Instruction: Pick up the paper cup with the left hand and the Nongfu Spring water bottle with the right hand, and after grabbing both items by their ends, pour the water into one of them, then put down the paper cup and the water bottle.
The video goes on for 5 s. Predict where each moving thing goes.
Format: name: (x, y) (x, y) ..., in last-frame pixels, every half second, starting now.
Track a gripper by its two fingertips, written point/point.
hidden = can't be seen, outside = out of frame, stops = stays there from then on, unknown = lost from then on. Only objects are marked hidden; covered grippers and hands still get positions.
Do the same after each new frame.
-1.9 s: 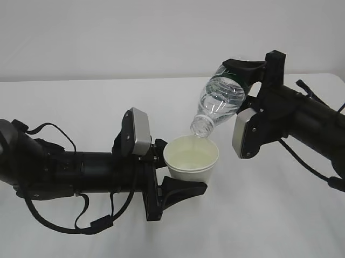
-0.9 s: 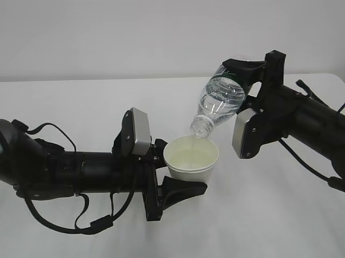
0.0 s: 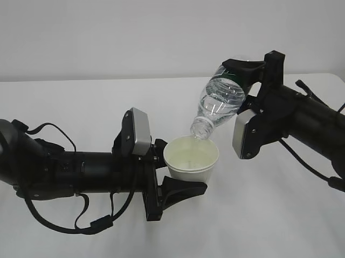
clear water bottle with green label: (224, 95) (224, 95) (224, 95) (224, 95) (224, 94) (224, 92) (225, 88) (227, 85) (229, 81) (234, 76) (239, 70)
robot's right gripper: (225, 87)/(227, 65) (225, 87)/(227, 65) (225, 87)/(227, 65) (225, 87)/(227, 65) (224, 87)/(228, 64) (224, 88)/(228, 64) (223, 88)/(230, 64) (224, 86)/(234, 62) (224, 86)/(236, 61) (226, 84)/(240, 60) (227, 82)/(242, 60)

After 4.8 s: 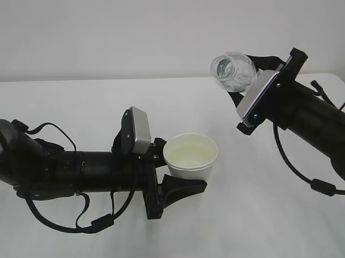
clear water bottle with green label: (237, 73) (244, 66) (252, 60) (262, 52) (274, 50) (284, 50) (290, 55) (290, 63) (287, 75) (283, 89) (281, 96)
robot's right gripper: (226, 83)/(241, 60) (228, 81)/(246, 59) (232, 77)/(251, 58) (245, 71)/(266, 56) (254, 68)/(275, 55) (264, 67)/(286, 57) (269, 73)/(292, 67) (268, 84)/(289, 78) (267, 92)/(288, 87) (262, 110)/(283, 106) (260, 118)/(280, 114)

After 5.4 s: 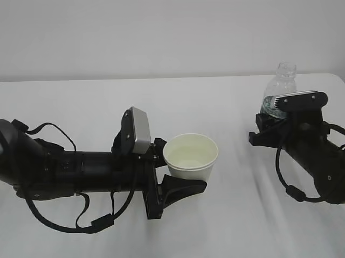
white paper cup: (191, 161) (188, 153) (182, 140) (166, 130) (149, 120) (131, 111) (111, 104) (93, 98) (74, 93) (56, 92) (47, 98)
robot's left gripper: (195, 161)/(203, 184) (192, 153)/(202, 174) (185, 140)/(198, 157) (176, 131)/(191, 145) (155, 122)/(170, 133) (133, 113)/(148, 122) (113, 106)/(128, 114) (91, 101)/(108, 107) (73, 96)/(91, 101) (55, 97)/(73, 101) (43, 103)/(63, 106)

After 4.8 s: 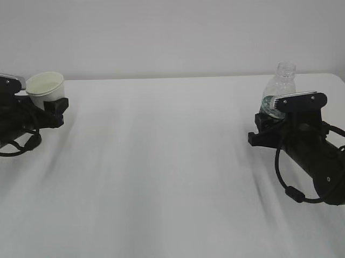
white paper cup: (47, 93) (47, 103) (47, 113) (48, 117) stops
robot's left gripper: (45, 97)/(65, 100) (47, 116)/(66, 118) (45, 118)/(64, 120) (42, 117)/(67, 120) (40, 114)/(66, 117) (36, 117)/(62, 121) (29, 120)/(56, 124) (22, 117)/(50, 120) (22, 110)/(49, 113) (24, 110)/(50, 114) (25, 110)/(51, 114)

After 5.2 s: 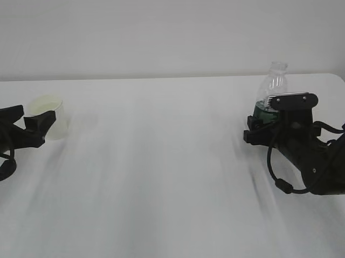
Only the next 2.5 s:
clear water bottle with green label: (270, 104) (270, 110) stops
robot's left gripper: (25, 110)/(52, 114) (26, 110)/(52, 115) (26, 110)/(52, 115) (20, 112)/(47, 117) (11, 115)/(40, 121) outside/(24, 88)
robot's right gripper: (251, 122)/(278, 119) (251, 122)/(278, 119) (253, 126)/(280, 123) (257, 132)/(285, 128) (267, 132)/(297, 127) (275, 114)/(307, 109)

